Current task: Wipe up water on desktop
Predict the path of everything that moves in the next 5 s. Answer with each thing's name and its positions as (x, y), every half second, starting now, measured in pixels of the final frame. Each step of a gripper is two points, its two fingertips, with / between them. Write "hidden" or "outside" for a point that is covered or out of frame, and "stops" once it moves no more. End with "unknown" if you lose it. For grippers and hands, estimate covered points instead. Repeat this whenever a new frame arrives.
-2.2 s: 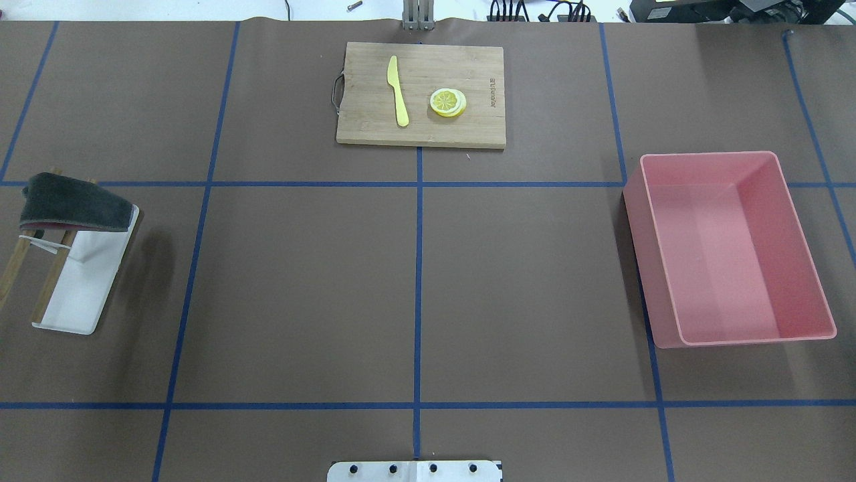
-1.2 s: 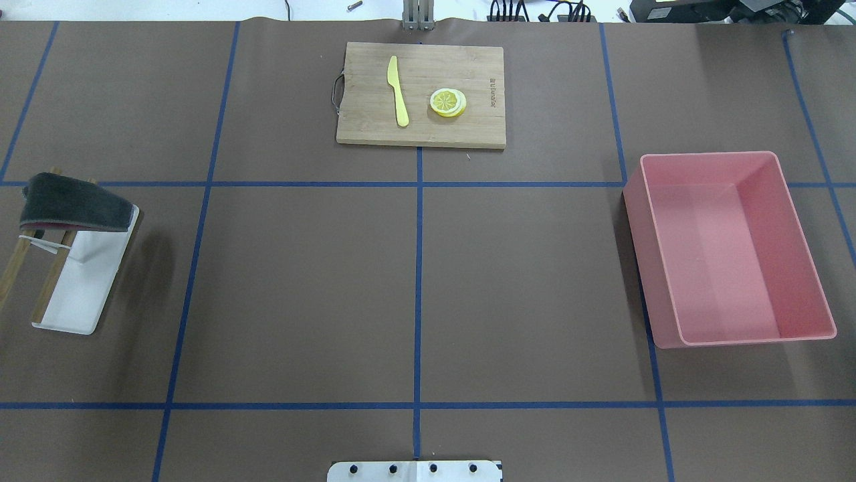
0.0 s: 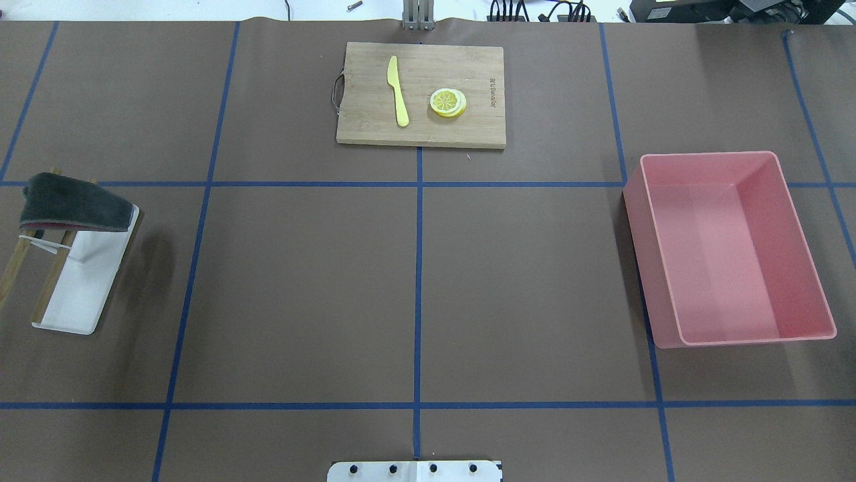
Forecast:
robot's left gripper: outside outside outside outside outside outside outside outside/(29, 162) (4, 174)/(47, 166) (13, 177)/(50, 171) (25, 179)/(56, 175)

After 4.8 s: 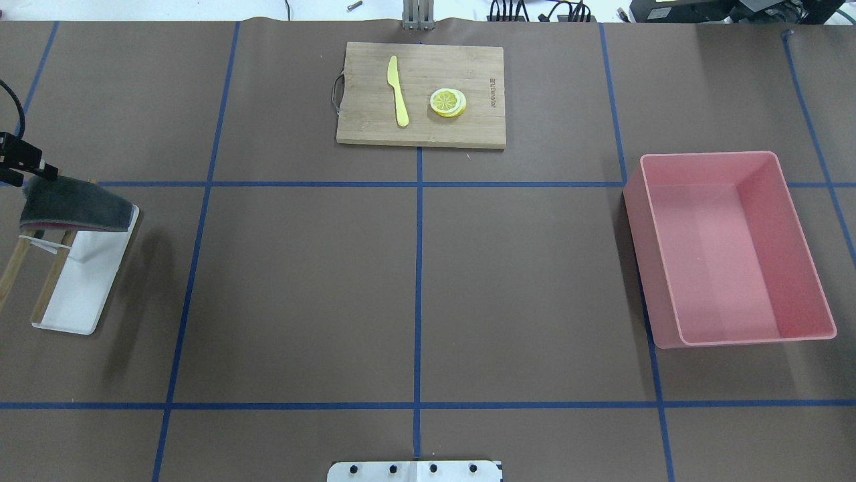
gray and pink cloth: (75, 205) (75, 206) (76, 206) (75, 206) (49, 189) (38, 156) (110, 138) (183, 119) (245, 120) (297, 136) (350, 152)
robot's left gripper: (21, 180)/(53, 175) (36, 176)/(58, 173) (46, 178)/(52, 177) (46, 180)/(47, 180) (14, 161)/(16, 161) outside (42, 52)/(44, 50) (153, 74)/(155, 72) (218, 82)/(219, 80) (276, 97)/(277, 95) (330, 119)/(331, 117)
robot's right gripper: outside outside outside outside outside outside outside (715, 93)/(759, 88) (601, 123)/(640, 105) (501, 146)/(545, 122) (439, 181)/(485, 150)

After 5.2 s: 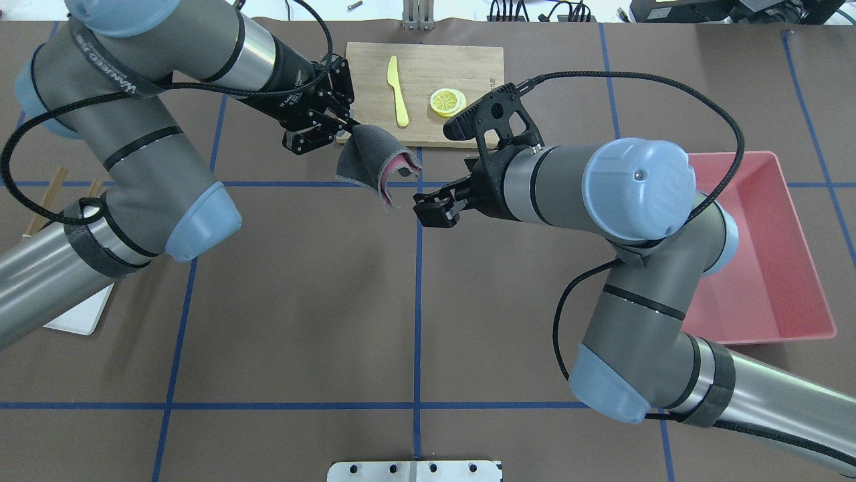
gray and pink cloth: (374, 159) (404, 165) (412, 173) (413, 179) (415, 184) (415, 186) (447, 181) (495, 173) (539, 169) (542, 188) (543, 226)
robot's left gripper: (354, 130)/(355, 128) (389, 138)/(391, 136) (395, 148)/(396, 145) (395, 153)/(396, 151) (397, 159)/(399, 157) (393, 161)/(401, 148) (349, 173)/(382, 122) (272, 156)/(315, 109) (184, 128)/(238, 92) (109, 104)/(173, 82) (91, 96)/(157, 78)
robot's right gripper: (421, 199)/(467, 165) (415, 207)/(461, 173) (415, 206)/(459, 173) (424, 196)/(443, 182) (429, 193)/(438, 186) (434, 189)/(436, 188) (457, 182)/(459, 181) (514, 171)/(516, 170) (554, 162)/(555, 161) (554, 178)/(556, 177) (535, 234)/(536, 233)

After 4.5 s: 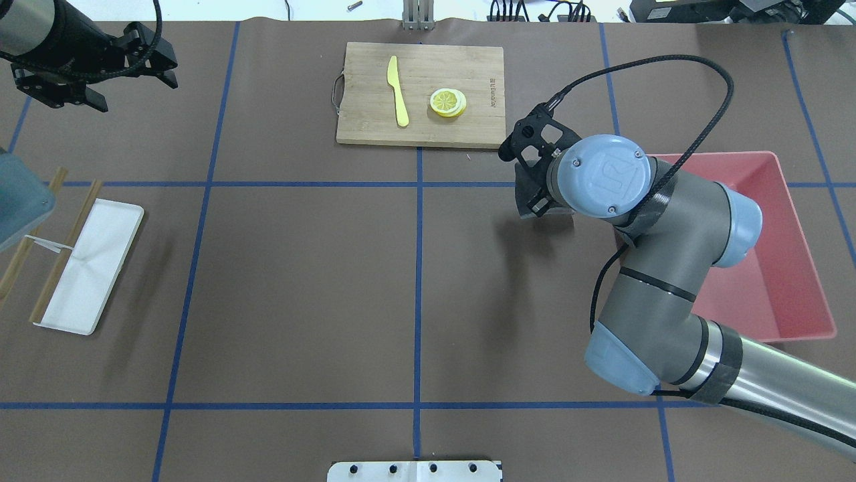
gray and pink cloth: (542, 190) (543, 230) (526, 279) (511, 311) (500, 326) (510, 289) (532, 246) (539, 229) (540, 220) (531, 246) (523, 302)
robot's left gripper: (106, 103)/(171, 82) (89, 95)/(155, 78) (82, 96)/(148, 80) stops
robot's right gripper: (553, 183)/(554, 182) (533, 239)/(534, 238) (510, 286)/(512, 285) (487, 327)/(489, 326) (483, 337)/(484, 336) (511, 273)/(512, 272) (540, 223)/(541, 223) (562, 195)/(563, 194) (556, 183)/(557, 182) (529, 239)/(530, 238) (523, 319)/(524, 318)

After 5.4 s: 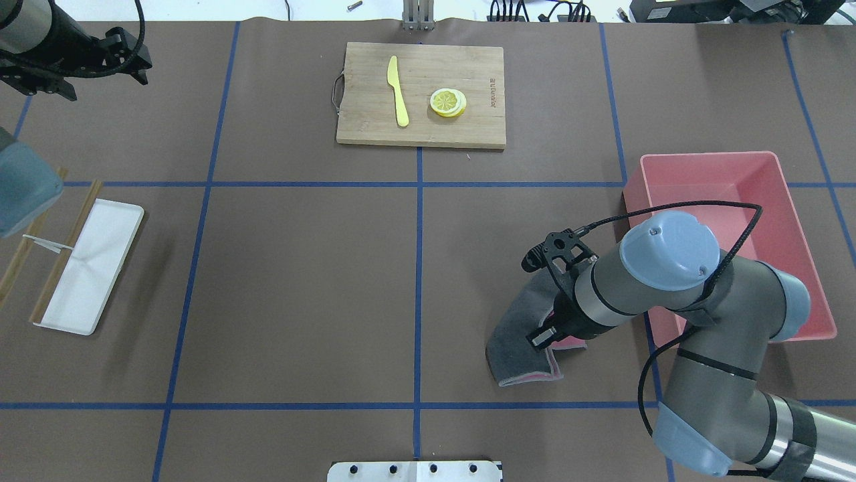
gray and pink cloth: (532, 332) (534, 278) (537, 223) (539, 162) (551, 110) (628, 151) (706, 192) (723, 221) (711, 243) (701, 261) (701, 261)
robot's left gripper: (74, 92)/(140, 78) (78, 90)/(144, 76) (79, 89)/(145, 76) (76, 92)/(142, 78) (76, 92)/(142, 78) (71, 94)/(138, 79) (65, 98)/(132, 84) (67, 98)/(134, 84) (60, 94)/(127, 79) outside/(27, 56) outside
robot's right gripper: (537, 339)/(538, 338) (533, 266)/(534, 266) (538, 205)/(539, 205) (536, 149)/(537, 148) (582, 71)/(583, 71) (706, 73)/(708, 72) (757, 171)/(758, 170) (767, 211)/(777, 210) (803, 206)/(850, 204) (837, 195)/outside (855, 201)/outside

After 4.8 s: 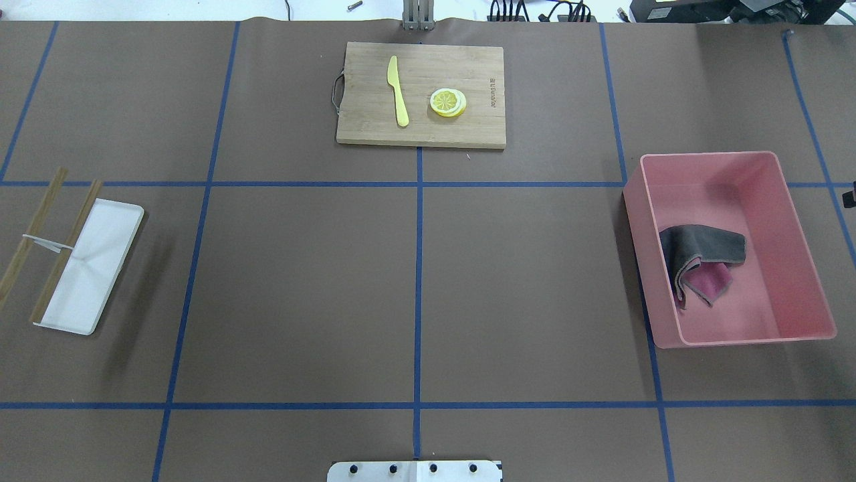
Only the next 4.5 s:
robot's right gripper: (846, 202)/outside outside outside outside outside outside stops

